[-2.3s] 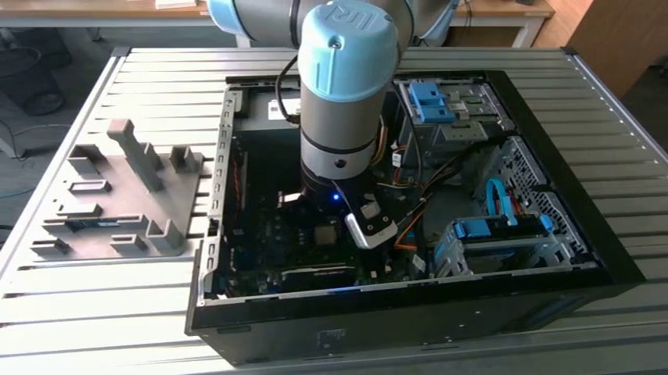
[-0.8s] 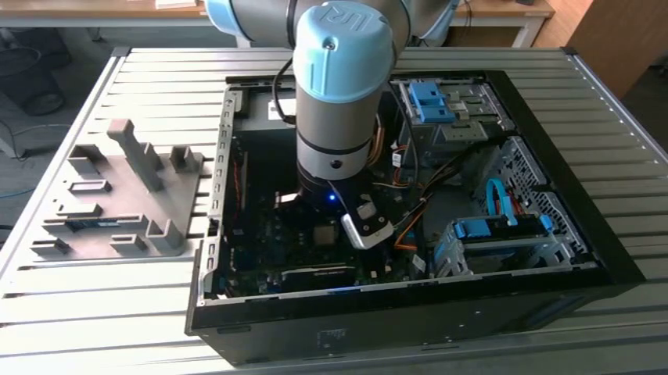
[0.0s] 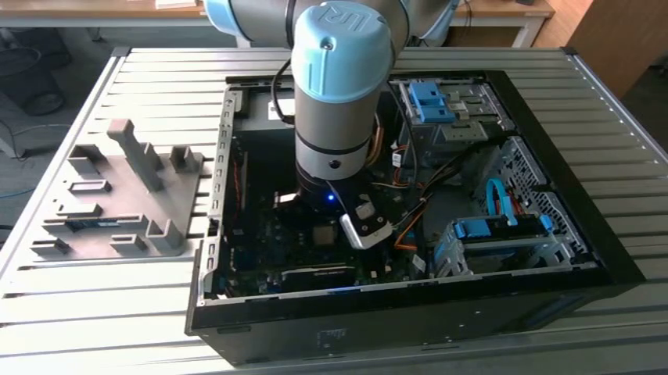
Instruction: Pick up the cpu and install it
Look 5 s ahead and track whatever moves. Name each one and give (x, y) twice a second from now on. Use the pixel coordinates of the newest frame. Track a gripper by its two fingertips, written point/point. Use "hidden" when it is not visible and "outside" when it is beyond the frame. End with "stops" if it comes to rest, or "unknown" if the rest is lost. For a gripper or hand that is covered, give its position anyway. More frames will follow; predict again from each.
gripper: (341, 238)/(314, 239) (341, 237)/(314, 238) (341, 233)/(313, 234) (339, 233)/(318, 234) (337, 233)/(331, 233) (338, 231)/(338, 231) (338, 230)/(338, 230) (342, 231)/(342, 231) (346, 231)/(346, 231) stops

